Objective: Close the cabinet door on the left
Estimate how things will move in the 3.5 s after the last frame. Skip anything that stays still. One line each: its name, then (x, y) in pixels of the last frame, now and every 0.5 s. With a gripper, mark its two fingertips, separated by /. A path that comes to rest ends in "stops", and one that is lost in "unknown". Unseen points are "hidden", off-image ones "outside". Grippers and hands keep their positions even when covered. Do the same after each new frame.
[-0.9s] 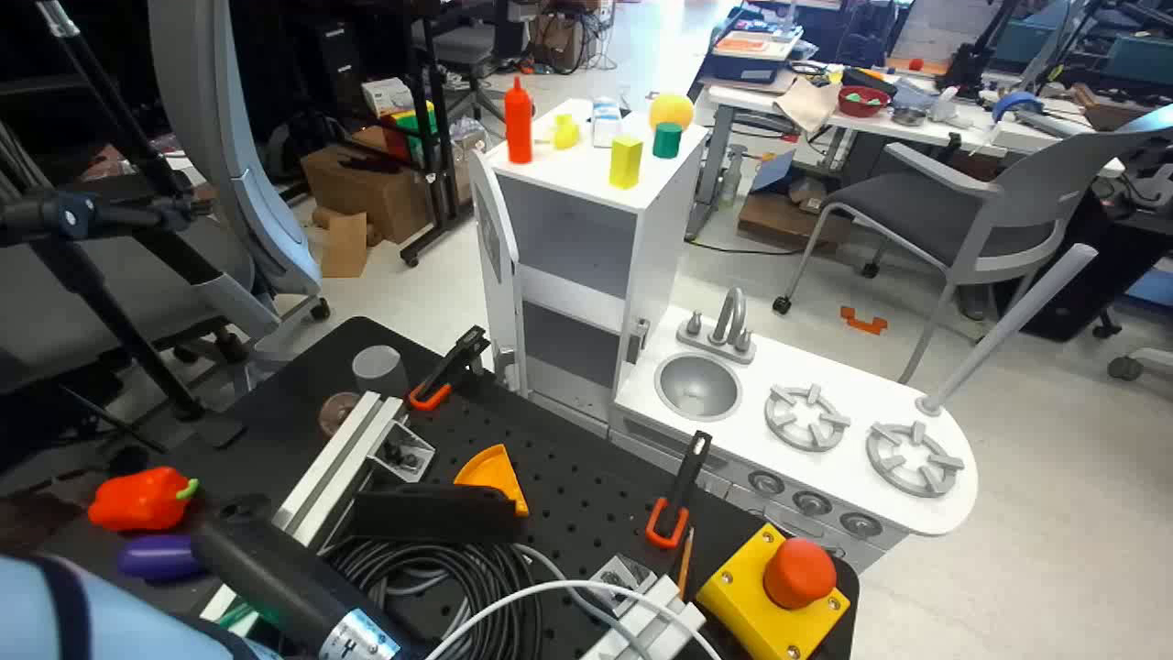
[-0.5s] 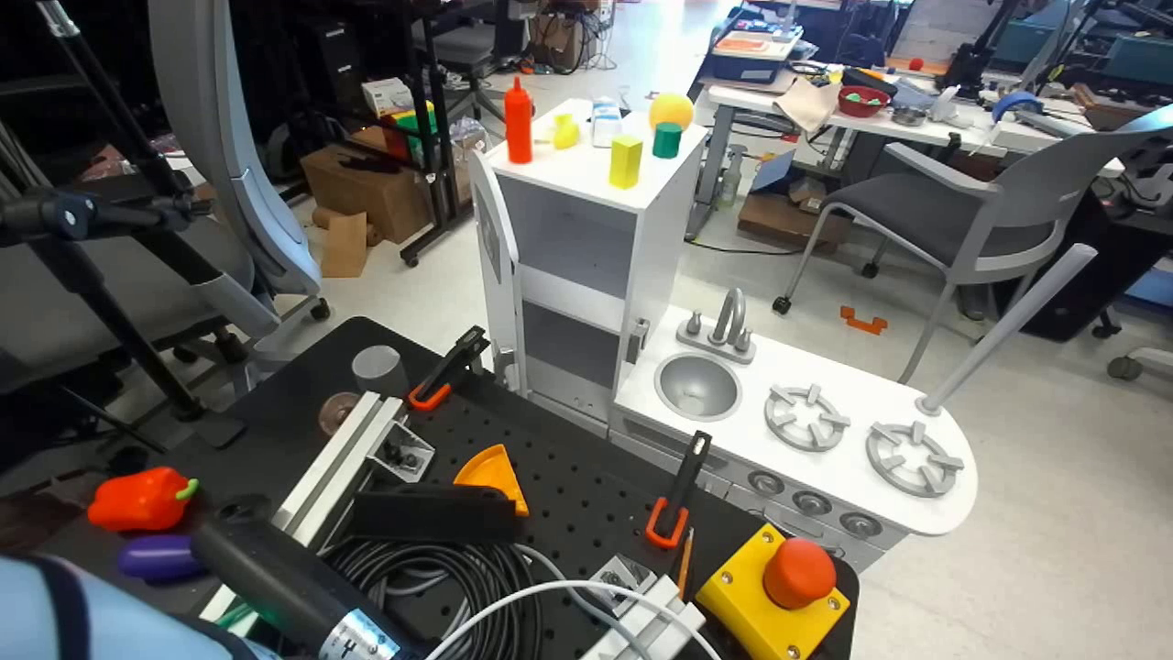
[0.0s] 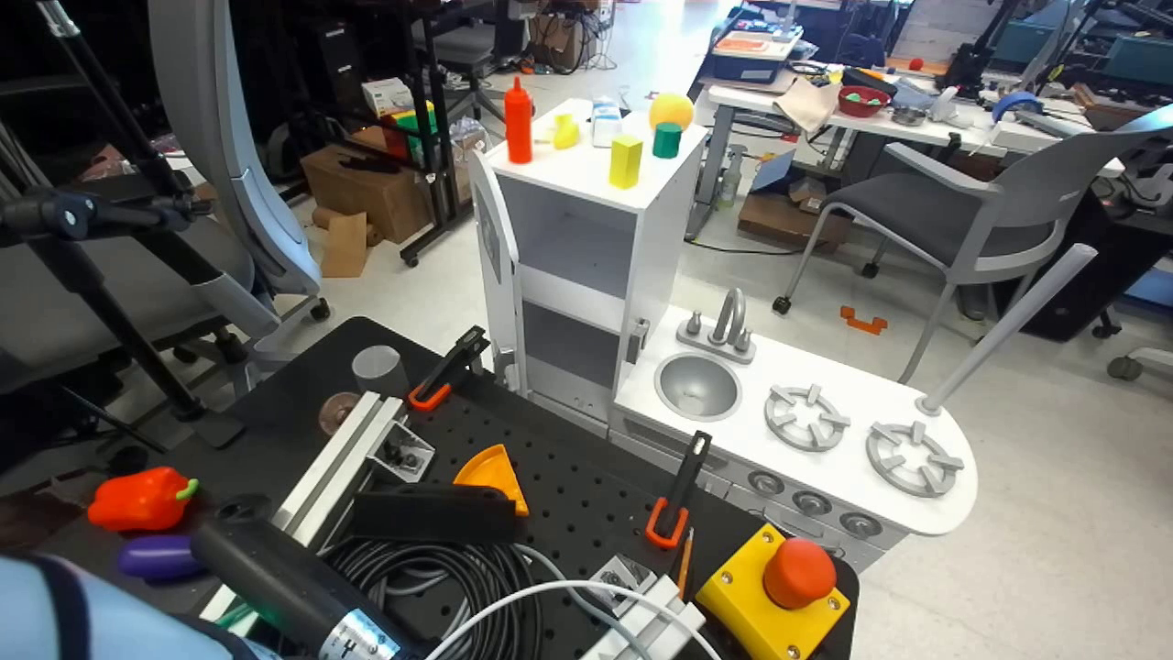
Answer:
white toy fridge door: (499, 275) (499, 275) (499, 275) (499, 275) (500, 278) (515, 280) (536, 282) (555, 284)
gripper: (511, 52)/(438, 12) (509, 61)/(436, 21) (498, 126)/(436, 90) (521, 200)/(475, 177) (523, 226)/(482, 210) (533, 231)/(493, 216) (574, 213)/(530, 203) (577, 192)/(531, 186)

